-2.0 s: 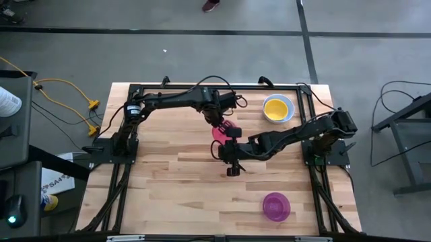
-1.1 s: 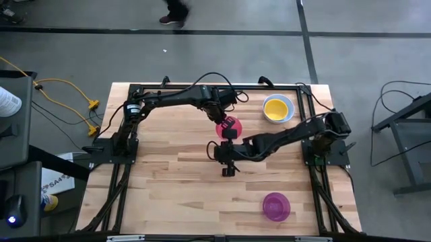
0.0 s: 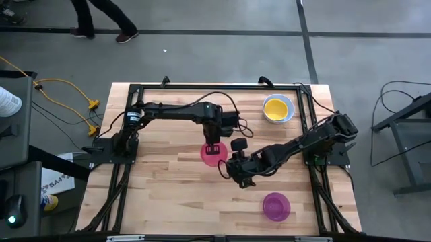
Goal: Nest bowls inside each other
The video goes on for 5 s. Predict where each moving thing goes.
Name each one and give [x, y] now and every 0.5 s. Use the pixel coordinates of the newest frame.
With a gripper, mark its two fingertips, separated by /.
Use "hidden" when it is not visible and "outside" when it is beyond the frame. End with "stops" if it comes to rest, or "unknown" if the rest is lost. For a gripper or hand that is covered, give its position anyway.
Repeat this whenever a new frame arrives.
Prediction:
robot's left gripper: [214, 141]/[214, 141] [220, 139]/[220, 139] [221, 146]/[221, 146] [222, 147]/[222, 147] [219, 150]/[219, 150] [216, 148]/[216, 148] [219, 150]/[219, 150] stops
robot's right gripper: [231, 165]/[230, 160] [232, 161]/[231, 157] [234, 167]/[232, 163] [235, 163]/[233, 160] [234, 161]/[232, 158] [233, 163]/[231, 160] [230, 169]/[228, 165] [229, 171]/[226, 167] stops

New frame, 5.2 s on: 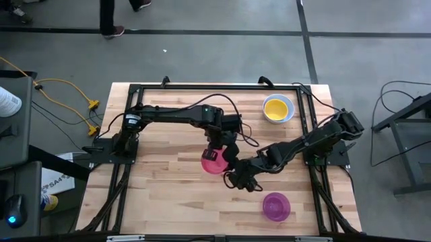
robot's right gripper: [227, 173]/[224, 170] [227, 173]/[224, 170] [228, 174]/[225, 170] [229, 173]/[227, 169] [229, 170]/[227, 166] [230, 168]/[228, 164] [230, 164]/[228, 160] [227, 169]/[225, 165] [225, 171]/[223, 168] [224, 172]/[222, 169] [225, 176]/[222, 172]

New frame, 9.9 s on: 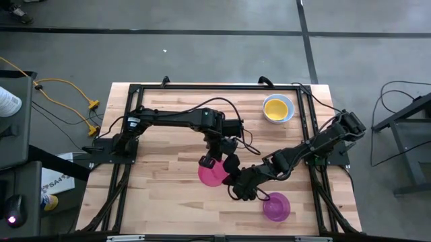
pink bowl: [212, 173] [213, 172] [217, 173] [221, 173] [225, 160] [230, 144] [234, 127] [247, 109] [265, 106] [275, 108] [277, 109]
robot's left gripper: [219, 164]/[219, 164] [220, 162]/[219, 164] [222, 159]/[219, 163] [227, 159]/[223, 164] [227, 149]/[223, 154] [217, 124]/[215, 130] [207, 96]/[207, 101] [203, 94]/[203, 99] [201, 104]/[201, 108] [204, 102]/[204, 107] [207, 105]/[208, 109]
robot's right gripper: [223, 180]/[223, 179] [224, 179]/[224, 179] [227, 180]/[227, 180] [232, 183]/[232, 183] [234, 181]/[234, 181] [237, 167]/[237, 167] [233, 138]/[233, 138] [240, 117]/[240, 117] [257, 110]/[257, 110] [268, 113]/[268, 113] [270, 113]/[270, 113]

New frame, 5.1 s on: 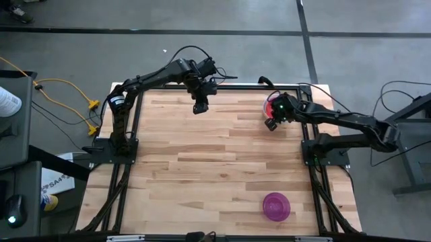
robot's left gripper: [207, 105]/[207, 109] [208, 104]/[208, 108] [208, 104]/[208, 108] [209, 106]/[209, 110] [210, 119]/[210, 123] [206, 129]/[206, 133] [206, 147]/[205, 151] [208, 159]/[206, 163] stops
robot's right gripper: [271, 113]/[271, 113] [270, 114]/[270, 114] [268, 114]/[270, 112] [258, 121]/[260, 119] [257, 149]/[257, 148] [267, 172]/[267, 169] [269, 187]/[269, 184] [273, 195]/[273, 192] [275, 196]/[275, 194] [279, 192]/[279, 190] [279, 189]/[279, 186]

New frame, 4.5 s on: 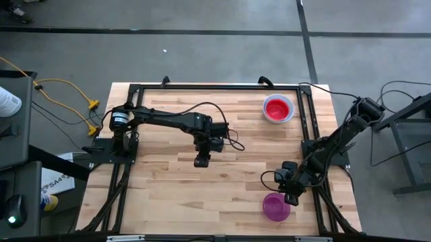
robot's left gripper: [208, 159]/[207, 163] [208, 159]/[207, 163] [207, 159]/[206, 163] [207, 159]/[207, 163] [212, 158]/[211, 163] [234, 155]/[232, 160] [243, 153]/[241, 158] stops
robot's right gripper: [279, 192]/[279, 190] [279, 189]/[279, 186] [279, 194]/[279, 191] [279, 194]/[279, 192] [276, 194]/[276, 191] [271, 191]/[270, 188] [278, 182]/[277, 179] [283, 193]/[283, 190] [281, 199]/[280, 192] [277, 196]/[277, 189] [276, 198]/[277, 191]

